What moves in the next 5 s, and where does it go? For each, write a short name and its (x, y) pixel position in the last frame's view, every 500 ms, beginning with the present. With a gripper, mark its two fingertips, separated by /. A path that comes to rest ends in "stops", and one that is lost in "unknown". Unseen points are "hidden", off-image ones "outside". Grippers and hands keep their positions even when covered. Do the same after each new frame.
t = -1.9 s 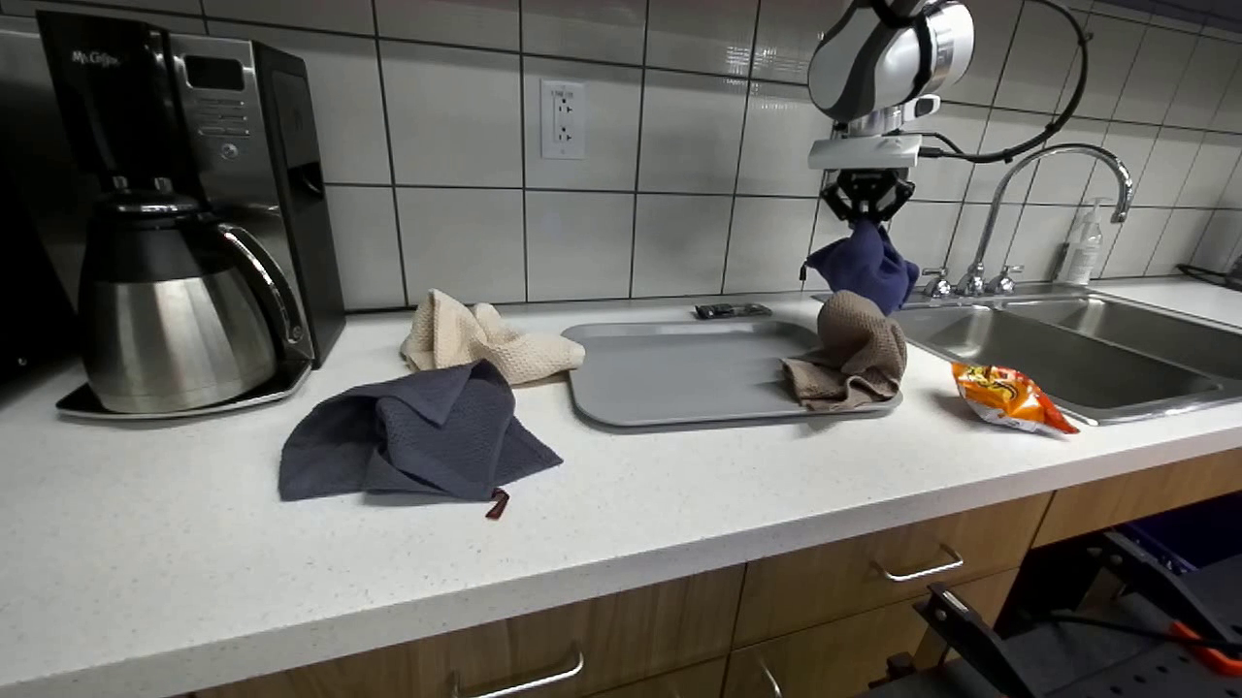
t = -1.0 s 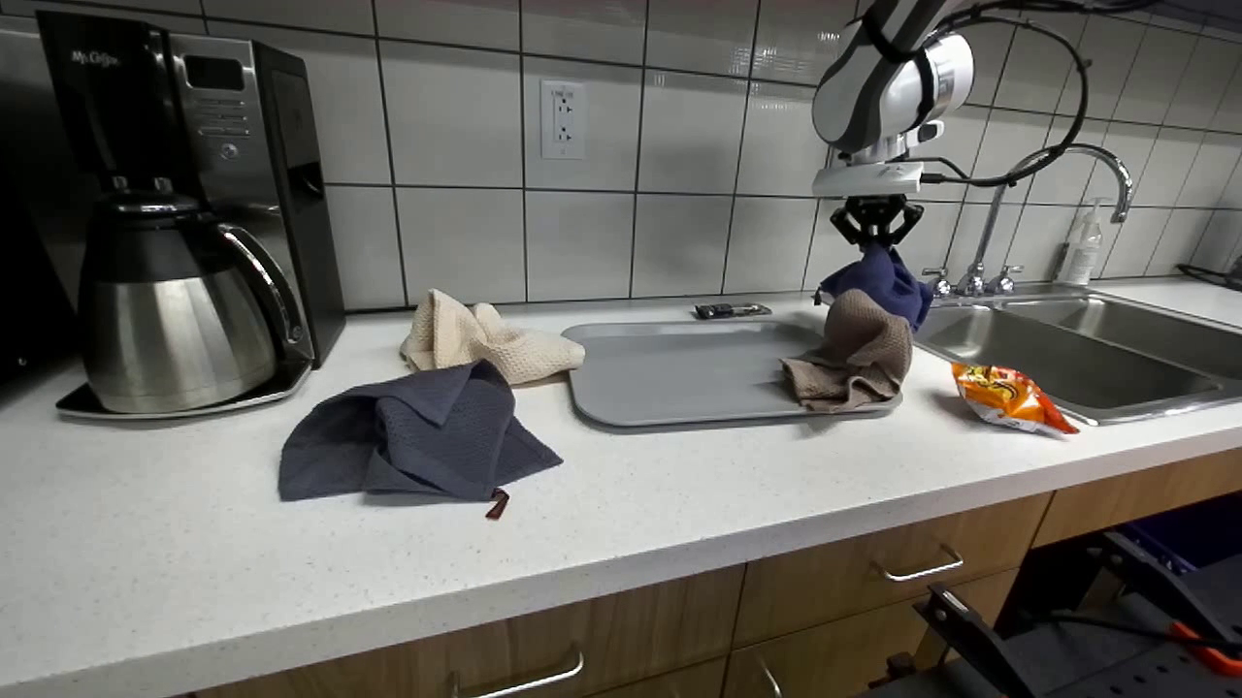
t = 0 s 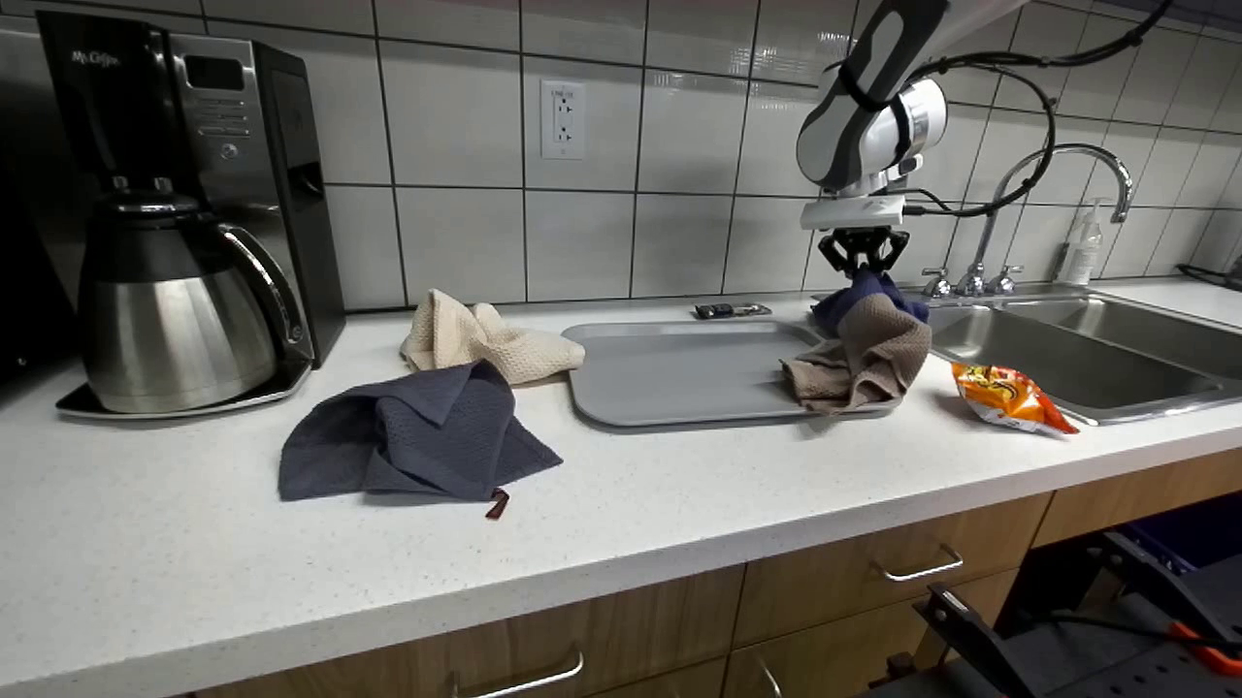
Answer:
brown waffle towel: (862, 361) (874, 369) (881, 380) stops
gripper: (875, 289)/(860, 290) (882, 282)/(836, 284) (868, 274)/(814, 276) (856, 273)/(800, 275) (869, 280)/(809, 282) (900, 286)/(834, 289) (938, 302)/(866, 306) (964, 310)/(889, 314) stops

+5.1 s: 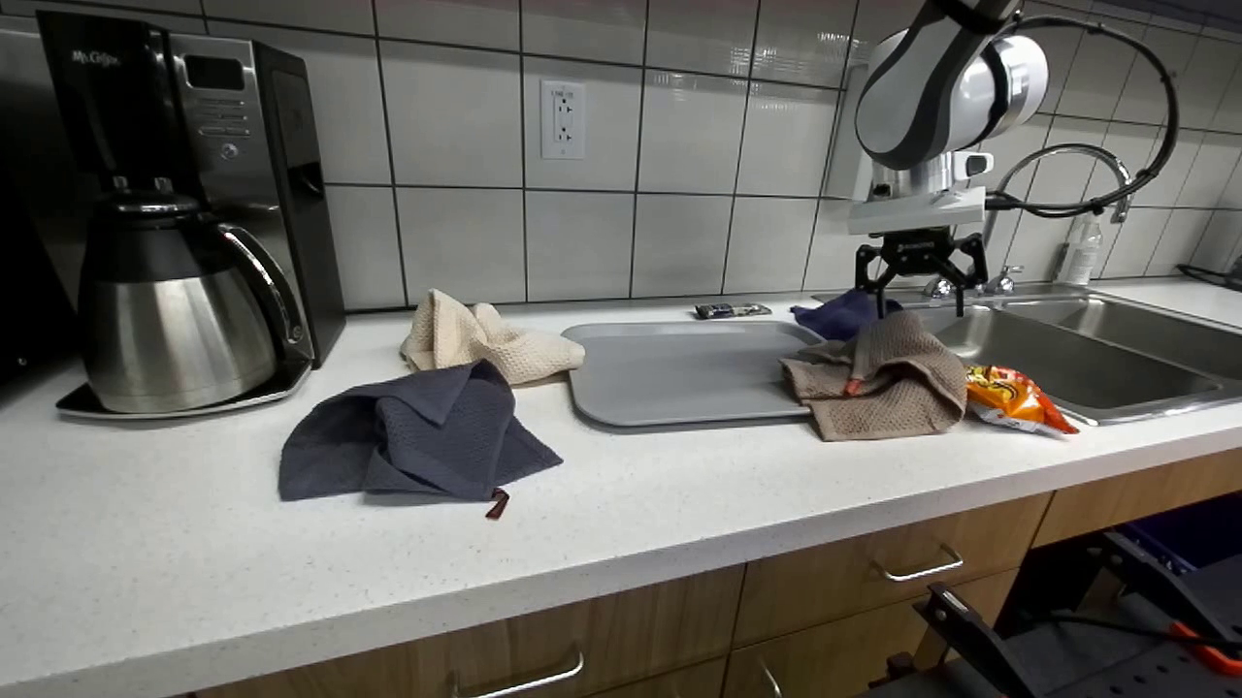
brown waffle towel: (881, 382) (881, 384) (881, 385) (881, 386) (882, 387) (882, 389) (883, 389) (878, 385) (867, 378) (857, 372) (846, 376)
gripper: (958, 314)/(886, 317) (953, 321)/(883, 325) (953, 323)/(882, 327) (954, 330)/(884, 335) (955, 341)/(884, 345) (942, 355)/(894, 357) (921, 359)/(915, 359) (912, 353)/(908, 353) (880, 336)/(876, 336) (858, 319)/(855, 319) (860, 319)/(856, 319)

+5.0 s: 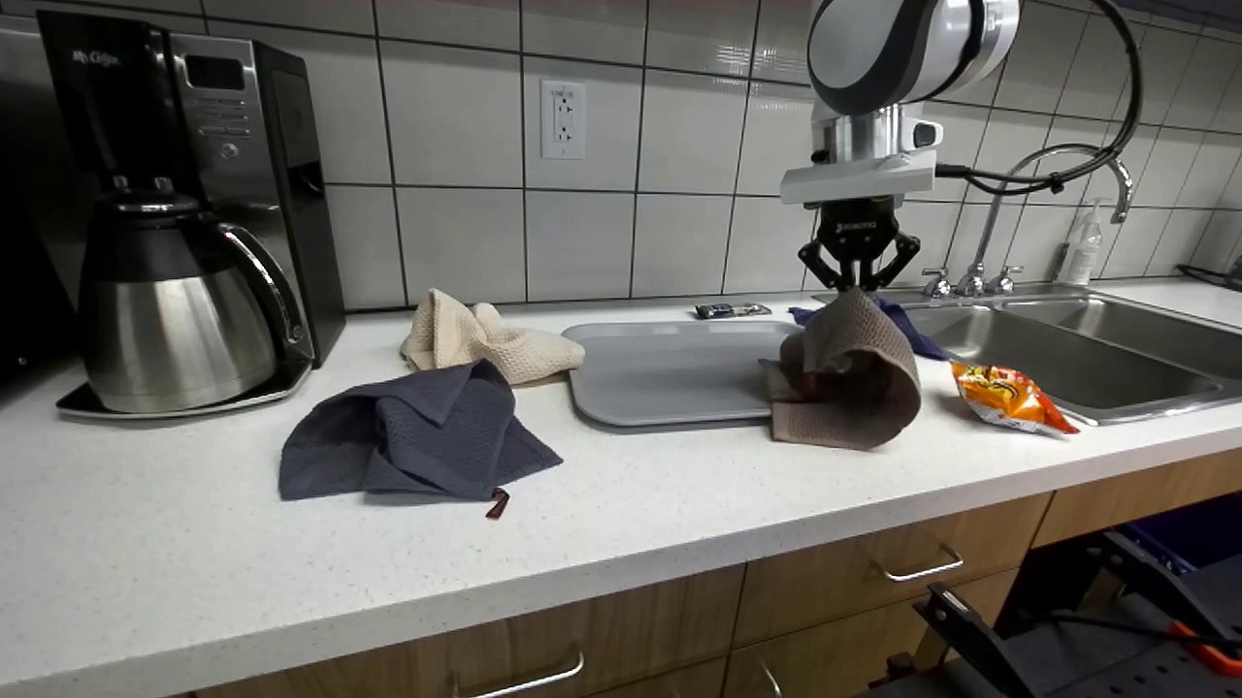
brown waffle towel: (846, 376) (845, 367) (844, 355) (842, 337) (836, 326) (833, 324) (830, 330) (823, 337) (821, 348) (820, 377) (823, 411)
gripper: (860, 319)/(856, 319) (876, 308)/(872, 308) (889, 291)/(884, 291) (886, 271)/(881, 271) (879, 248)/(874, 248) (872, 246)/(867, 247) (869, 263)/(864, 264) (861, 274)/(855, 275) (860, 287)/(854, 288) (866, 311)/(860, 312) (870, 334)/(864, 334)

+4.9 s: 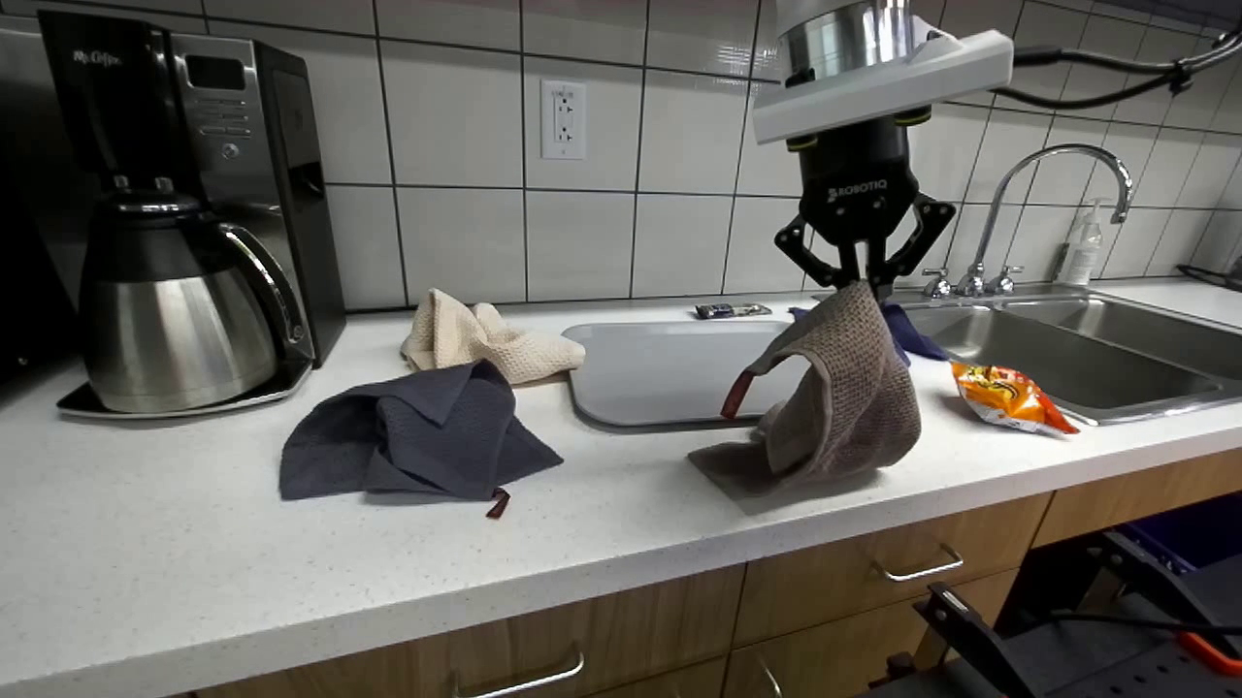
brown waffle towel: (823, 409) (822, 418) (821, 427) (821, 433) (820, 435) (817, 438) stops
gripper: (869, 328)/(863, 328) (866, 348)/(860, 349) (858, 358)/(852, 359) (847, 367)/(842, 368) (839, 370)/(834, 371) (833, 371)/(828, 372) (843, 368)/(810, 372) (862, 352)/(781, 361) (860, 343)/(772, 353) (852, 325)/(764, 333) (843, 299)/(754, 307)

